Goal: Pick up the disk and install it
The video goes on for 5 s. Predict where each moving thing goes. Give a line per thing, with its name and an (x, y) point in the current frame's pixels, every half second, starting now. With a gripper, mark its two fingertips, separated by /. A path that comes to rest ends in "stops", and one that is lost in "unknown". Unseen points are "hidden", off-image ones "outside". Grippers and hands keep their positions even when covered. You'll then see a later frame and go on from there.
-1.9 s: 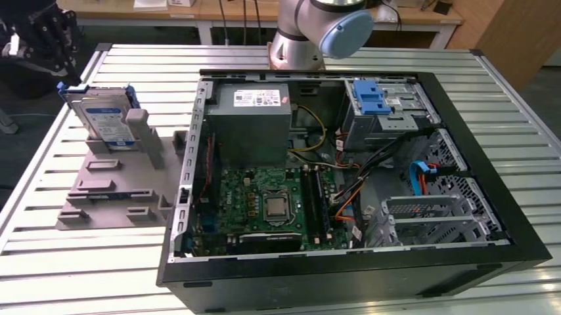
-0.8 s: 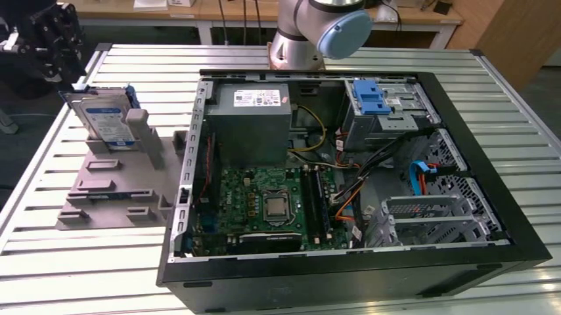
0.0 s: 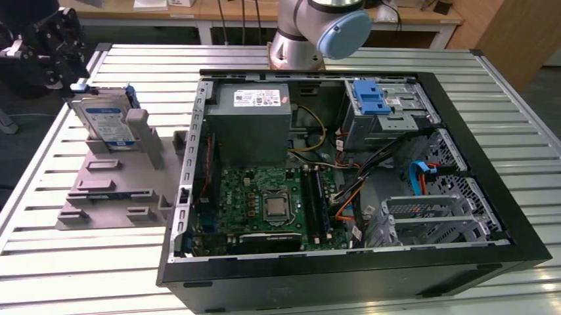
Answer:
gripper: (85, 79)/(71, 97) (86, 82)/(73, 101) (87, 86)/(73, 104) (88, 88)/(75, 105) (88, 90)/(77, 106) (88, 91)/(78, 106) (89, 92)/(78, 107) (90, 94)/(80, 109) stops

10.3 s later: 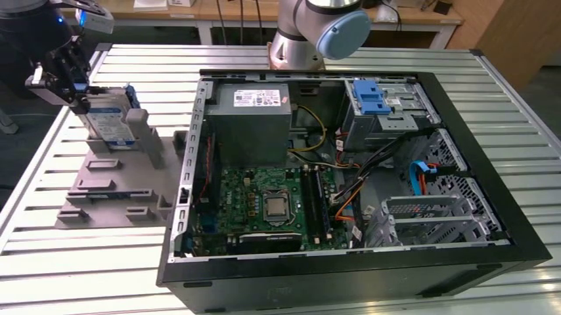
hard disk in blue caddy: (107, 118) (107, 118) (107, 118) (106, 116) (104, 113) (102, 109) (101, 106) (99, 102) (96, 96) (93, 92) (92, 90)
gripper: (91, 100)/(83, 113) (90, 101)/(84, 113) (90, 102)/(84, 112) (89, 100)/(83, 110) (87, 96)/(81, 106) (85, 93)/(79, 103) (82, 89)/(76, 99) (80, 85)/(74, 95) (77, 81)/(71, 91) (73, 73)/(66, 83) (72, 72)/(65, 82)

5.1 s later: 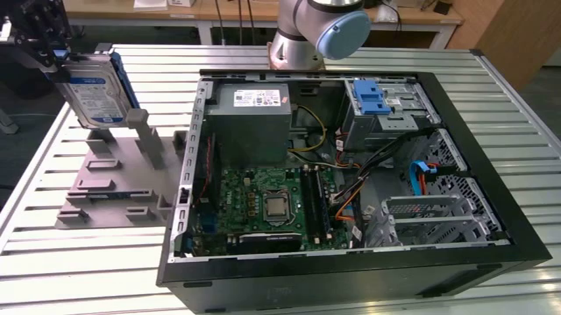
hard disk in blue caddy: (92, 90) (92, 90) (92, 90) (91, 88) (91, 87) (90, 85) (89, 84) (88, 81) (87, 79) (86, 77) (85, 75)
gripper: (72, 72)/(65, 82) (72, 71)/(65, 82) (72, 71)/(65, 81) (71, 70)/(64, 80) (70, 68)/(63, 78) (69, 66)/(62, 76) (67, 64)/(60, 74) (66, 62)/(59, 72) (65, 59)/(57, 69) (63, 57)/(56, 67) (62, 54)/(54, 64)

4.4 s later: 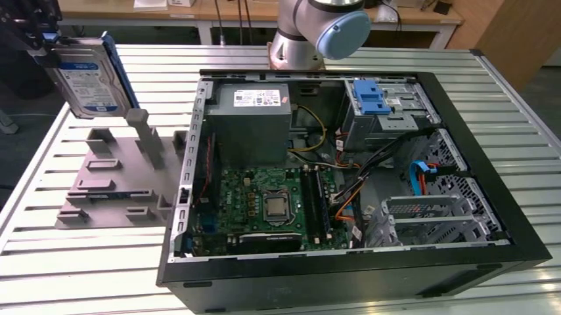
hard disk in blue caddy: (86, 77) (85, 75) (84, 73) (83, 72) (83, 70) (82, 68) (81, 66) (80, 64) (80, 62) stops
gripper: (63, 57)/(56, 67) (62, 55)/(54, 65) (61, 52)/(53, 62) (59, 51)/(52, 61) (58, 49)/(51, 59) (57, 46)/(49, 56) (56, 45)/(48, 54) (55, 43)/(47, 52) (54, 40)/(45, 50) (52, 38)/(44, 48) (51, 36)/(42, 46)

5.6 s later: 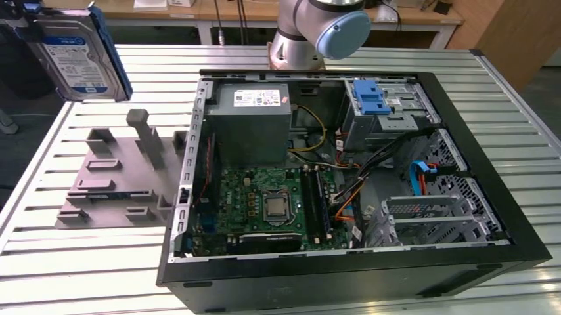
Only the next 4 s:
hard disk in blue caddy: (75, 54) (74, 50) (72, 46) (71, 42) (69, 39) (67, 36) (66, 32) (64, 29) (63, 26)
gripper: (49, 32)/(40, 41) (46, 28)/(38, 38) (43, 23)/(34, 33) (41, 19)/(31, 28) (38, 15)/(29, 24) (36, 11)/(26, 20) (34, 7)/(24, 16) (32, 3)/(22, 12) outside/(19, 9)

